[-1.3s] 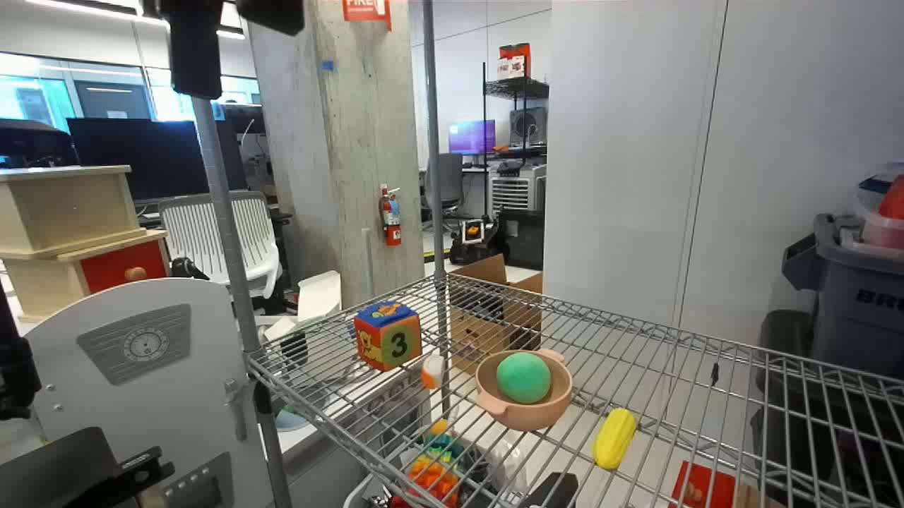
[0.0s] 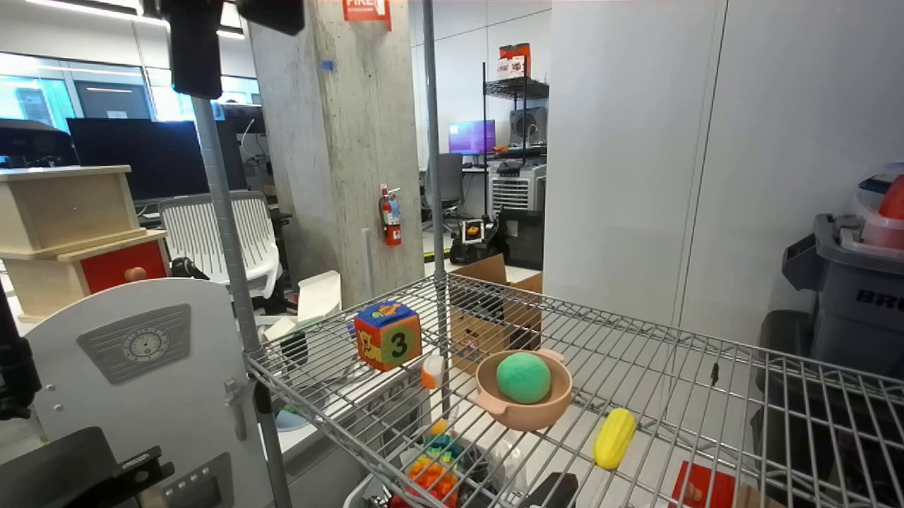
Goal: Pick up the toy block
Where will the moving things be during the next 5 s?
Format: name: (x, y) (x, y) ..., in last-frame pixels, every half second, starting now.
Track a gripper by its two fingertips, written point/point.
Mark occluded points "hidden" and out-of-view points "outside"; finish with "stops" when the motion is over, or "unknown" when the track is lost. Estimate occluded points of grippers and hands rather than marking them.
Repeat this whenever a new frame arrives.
colorful toy block: (387, 336) (387, 336) (387, 336) (387, 336) (387, 336) (389, 335) (384, 337) (361, 343) stops
gripper: (280, 20)/(208, 91) (280, 20)/(208, 91) (277, 60)/(210, 114) (319, 181)/(272, 184) (388, 267)/(357, 253) (412, 307)/(389, 289) (422, 342)/(403, 321) (405, 349)/(396, 338) (408, 321)/(407, 320) (419, 322)/(412, 315) unknown

